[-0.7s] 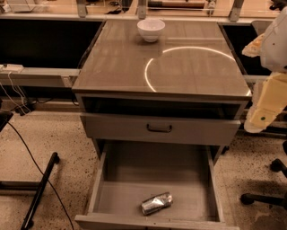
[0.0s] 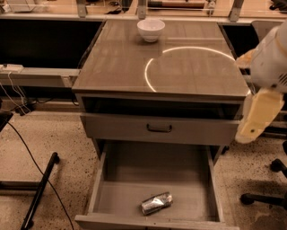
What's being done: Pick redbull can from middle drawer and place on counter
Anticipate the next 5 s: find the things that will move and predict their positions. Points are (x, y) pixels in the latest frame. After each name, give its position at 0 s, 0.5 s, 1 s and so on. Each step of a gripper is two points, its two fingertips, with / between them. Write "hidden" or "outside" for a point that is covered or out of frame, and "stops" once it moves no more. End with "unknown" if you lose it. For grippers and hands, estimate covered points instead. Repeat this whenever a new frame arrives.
robot gripper: (236, 63)/(241, 140) (212, 85)/(221, 157) (188, 108)/(201, 174) (169, 126)/(185, 187) (160, 136)/(176, 192) (150, 145)/(168, 197) (149, 158)/(168, 206) (151, 168)/(170, 214) (151, 178)/(163, 211) (151, 187)/(157, 210) (154, 190)/(157, 208)

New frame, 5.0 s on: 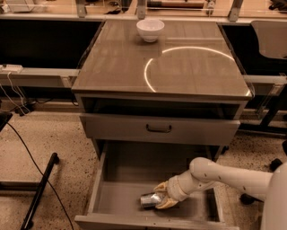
silver Red Bull can: (156, 199) (160, 189) (170, 171) (182, 150) (195, 128) (199, 110) (206, 100) (206, 89) (201, 77) (194, 71) (187, 71)
robot gripper: (154, 190)/(157, 208) (158, 180)/(162, 199) (168, 162)/(172, 181) (181, 140)/(186, 160) (194, 118)/(200, 138) (196, 102)/(203, 120) (203, 91)/(209, 109) (203, 80)/(209, 97) (199, 69)/(202, 85) (194, 66)/(192, 78) (186, 66)/(183, 76)

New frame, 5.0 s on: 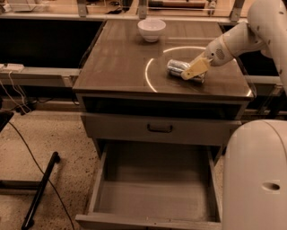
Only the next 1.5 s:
robot gripper: (186, 66)/(183, 76) (187, 65)/(183, 75) (195, 57)/(188, 76) (203, 50)/(193, 77)

